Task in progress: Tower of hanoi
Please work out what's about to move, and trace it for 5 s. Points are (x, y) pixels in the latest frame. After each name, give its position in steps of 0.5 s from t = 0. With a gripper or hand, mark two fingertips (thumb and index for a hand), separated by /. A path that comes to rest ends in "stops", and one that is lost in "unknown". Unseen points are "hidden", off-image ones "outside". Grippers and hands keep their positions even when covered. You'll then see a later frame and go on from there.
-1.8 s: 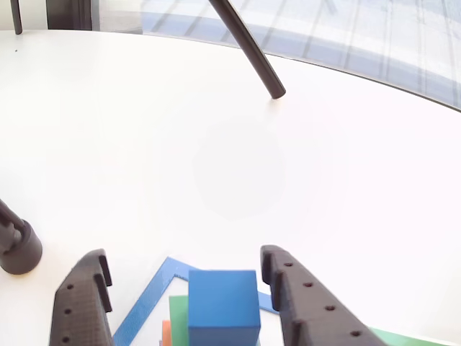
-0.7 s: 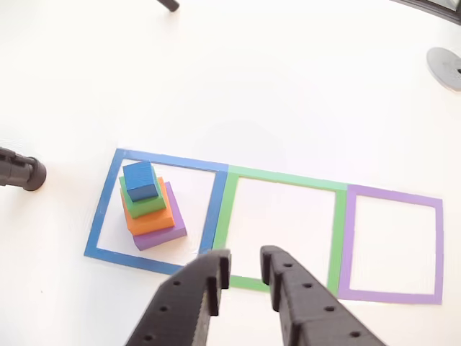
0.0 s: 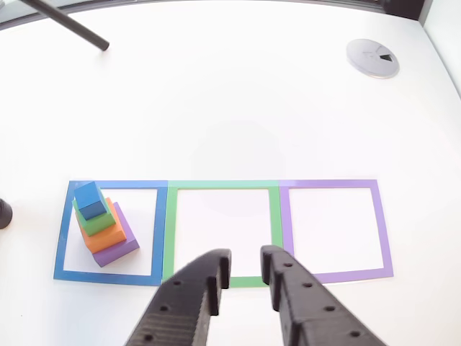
small blue cube: (91, 200) (95, 231) (42, 231) (29, 268) (16, 305) (5, 334) (3, 336) (10, 343) stops
green block: (94, 214) (104, 241) (63, 243) (52, 272) (41, 301) (30, 325) (26, 329) (37, 340) stops
orange block: (102, 226) (117, 254) (87, 254) (77, 276) (68, 298) (58, 315) (53, 320) (63, 333) stops
large purple block: (110, 236) (131, 261) (115, 260) (105, 275) (94, 289) (84, 301) (78, 306) (89, 320) stops

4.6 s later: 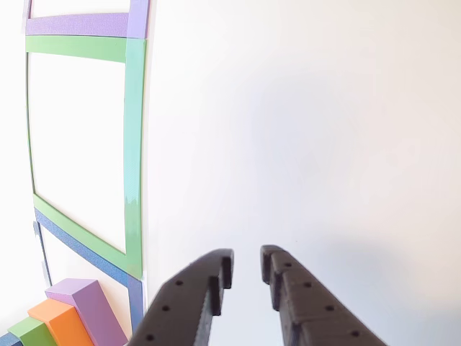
large purple block: (86, 319) (86, 319) (86, 319) (86, 319) (86, 319) (86, 319) (86, 319) (86, 319) (62, 247) (20, 127) hidden
human hand: outside outside outside outside outside (88, 338)/(49, 291) (31, 343)/(13, 311) (69, 334)/(19, 295) (75, 249)/(20, 214) (28, 119)/(6, 100) outside

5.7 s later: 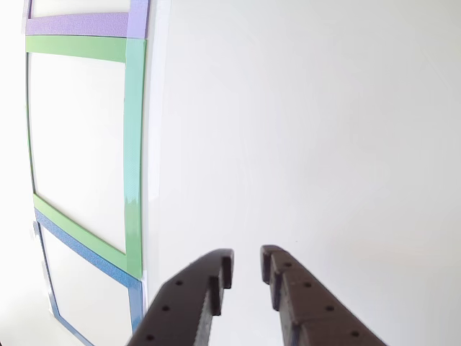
small blue cube: hidden hidden hidden hidden hidden hidden hidden hidden hidden (363, 87) (324, 157)
green block: hidden hidden hidden hidden hidden hidden hidden hidden hidden (366, 106) (320, 169)
orange block: hidden hidden hidden hidden hidden hidden hidden hidden hidden (368, 122) (316, 181)
large purple block: hidden hidden hidden hidden hidden hidden hidden hidden hidden (369, 136) (312, 190)

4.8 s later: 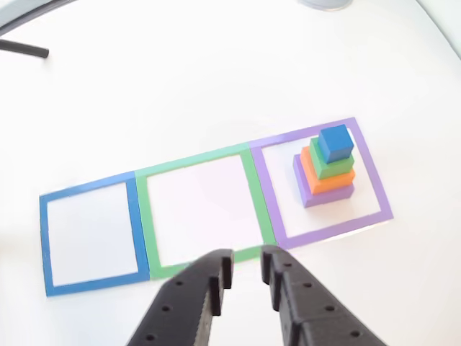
small blue cube: (336, 143) (304, 168) (262, 172) (223, 222) (184, 272) (164, 294) (173, 275) (183, 261) (198, 268) (213, 274) (225, 276)
green block: (331, 156) (300, 181) (260, 186) (223, 240) (186, 295) (168, 322) (176, 308) (185, 299) (201, 306) (216, 314) (227, 318)
orange block: (327, 168) (296, 192) (257, 197) (222, 252) (187, 308) (169, 338) (178, 331) (187, 326) (201, 331) (215, 336) (224, 339)
large purple block: (323, 177) (293, 202) (254, 207) (221, 260) (187, 313) (170, 344) (178, 342) (187, 341) (200, 342) (214, 344) hidden
black robot gripper: (228, 251)/(267, 247) (216, 250)/(267, 247) (156, 249)/(267, 247) (109, 255)/(267, 247) (61, 261)/(267, 247) (34, 264)/(267, 247) (37, 263)/(267, 247) (46, 261)/(267, 247) (77, 257)/(267, 247) (108, 252)/(267, 247) (154, 249)/(267, 247)

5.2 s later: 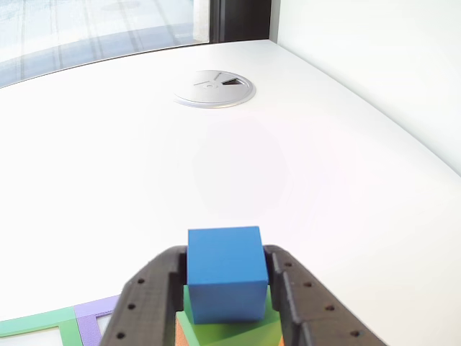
small blue cube: (227, 275) (227, 275) (227, 275) (226, 275) (227, 275) (227, 275) (227, 275) (227, 275) (226, 278) (213, 303) (167, 310)
green block: (228, 317) (246, 324) (275, 272) (305, 197) (344, 202) (390, 207) (437, 211) (455, 184) hidden hidden (393, 220)
orange block: (225, 339) (241, 336) (271, 284) (299, 208) (336, 215) (380, 227) (424, 240) (448, 216) (455, 193) (444, 219) (376, 245)
large purple block: hidden (238, 344) (267, 291) (294, 216) (328, 225) (370, 244) (411, 263) (436, 249) (443, 239) (432, 259) (362, 263)
black robot gripper: (182, 248)/(268, 247) (182, 248)/(268, 247) (182, 249)/(268, 248) (182, 249)/(268, 248) (182, 248)/(268, 247) (182, 248)/(268, 247) (182, 248)/(268, 247) (182, 248)/(268, 247) (167, 248)/(268, 247) (121, 250)/(267, 247) (188, 249)/(267, 247)

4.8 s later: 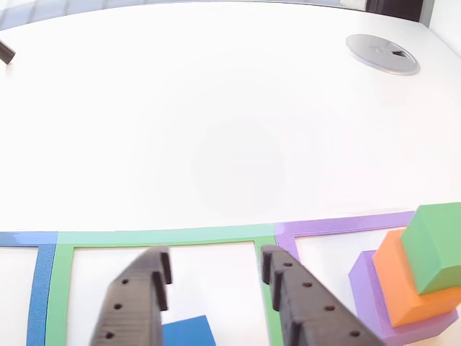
small blue cube: (187, 341) (138, 264) (110, 229) (77, 265) (58, 287) hidden hidden hidden hidden hidden hidden
green block: (441, 247) (322, 180) (234, 150) (199, 172) (179, 195) (181, 221) (182, 246) (189, 261) (205, 264) (214, 266) (214, 266)
orange block: (418, 276) (312, 198) (232, 166) (200, 190) (181, 217) (183, 249) (185, 281) (192, 300) (207, 307) (222, 314) (243, 328)
large purple block: (402, 297) (303, 213) (230, 177) (200, 202) (182, 232) (184, 269) (185, 305) (193, 326) (208, 332) (222, 336) (241, 342)
black robot gripper: (164, 248)/(267, 247) (225, 251)/(267, 247) (211, 251)/(267, 247) (136, 252)/(267, 247) (84, 254)/(267, 247) (66, 257)/(267, 247) (48, 260)/(267, 247) (69, 258)/(267, 247) (121, 251)/(269, 247) (153, 247)/(269, 247) (153, 247)/(269, 247)

